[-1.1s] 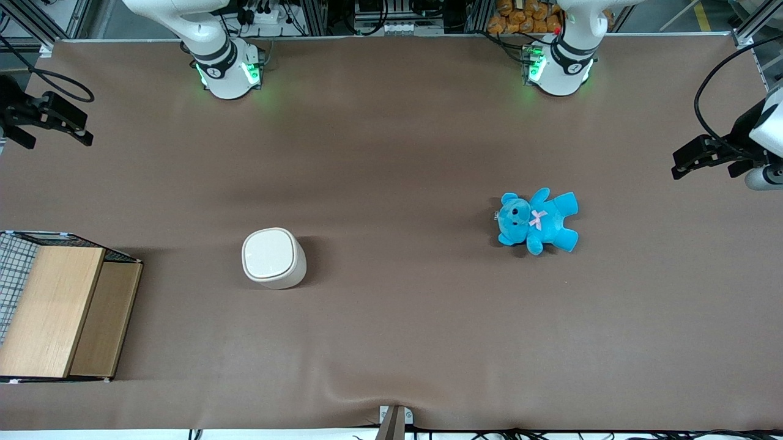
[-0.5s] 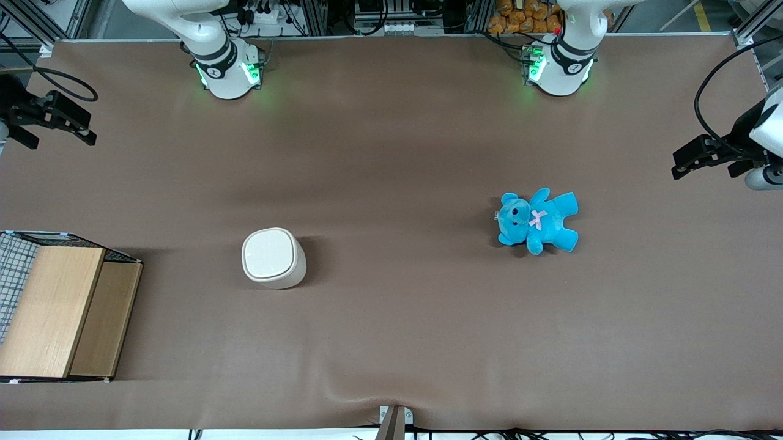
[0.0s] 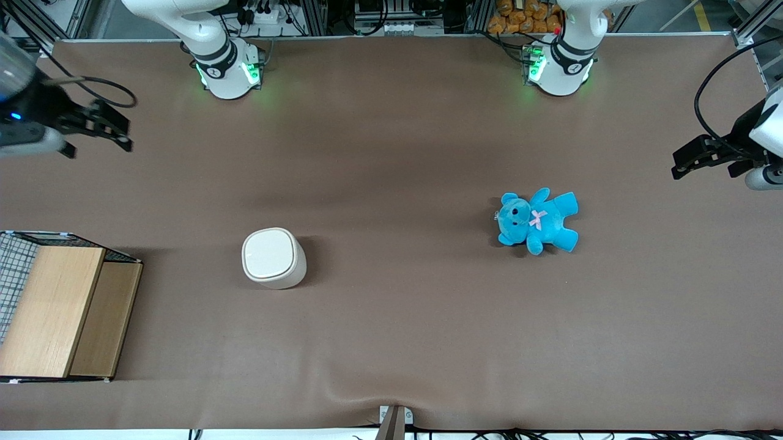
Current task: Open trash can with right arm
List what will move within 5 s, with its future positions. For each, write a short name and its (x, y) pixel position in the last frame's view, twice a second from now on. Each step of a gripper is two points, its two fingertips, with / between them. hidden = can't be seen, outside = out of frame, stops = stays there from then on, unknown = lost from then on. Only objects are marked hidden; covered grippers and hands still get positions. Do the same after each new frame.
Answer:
gripper: (80, 155)/(131, 149) (176, 203)/(191, 200) (223, 242)/(223, 242) (236, 258)/(236, 258) (245, 264)/(245, 264) (249, 263)/(249, 263) (249, 265)/(249, 265) (215, 258)/(229, 257) (110, 209)/(155, 211) (35, 166)/(83, 170) (59, 150)/(108, 150)

